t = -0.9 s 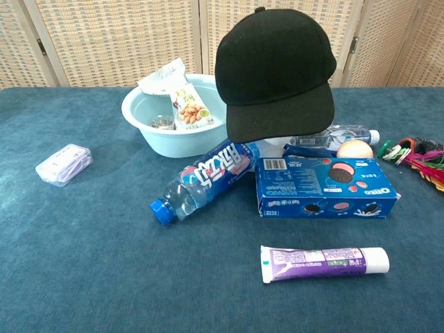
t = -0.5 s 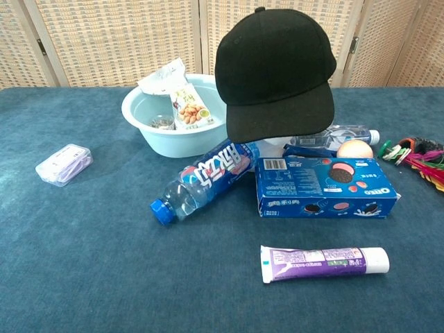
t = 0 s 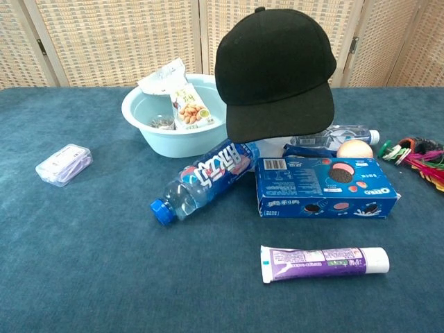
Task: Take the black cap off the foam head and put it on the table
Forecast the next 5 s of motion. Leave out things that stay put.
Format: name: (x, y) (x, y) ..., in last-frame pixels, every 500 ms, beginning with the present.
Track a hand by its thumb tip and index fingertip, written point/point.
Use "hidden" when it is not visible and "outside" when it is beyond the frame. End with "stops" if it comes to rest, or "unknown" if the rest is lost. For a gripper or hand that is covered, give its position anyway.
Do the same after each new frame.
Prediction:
left robot hand: outside (43, 185)/(87, 123) (137, 166)/(168, 126) (201, 153)/(225, 119) (227, 155)/(250, 120) (242, 150)/(261, 115) (250, 146)/(266, 114) (257, 143)/(270, 111) (264, 146)/(278, 98) (270, 142)/(281, 95) (263, 124)/(273, 99)

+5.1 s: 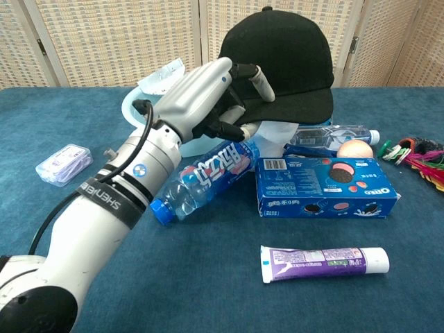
black baseball cap: (275, 67) (279, 46) (275, 30) (248, 17) (179, 6) (100, 20) (48, 62) (39, 100) (54, 120) (62, 140) (54, 152)
left robot hand: (262, 120)/(271, 99) (263, 69)/(270, 54) outside outside outside outside outside outside (36, 143)/(45, 135) (52, 172)/(61, 161) (29, 188)/(56, 142)

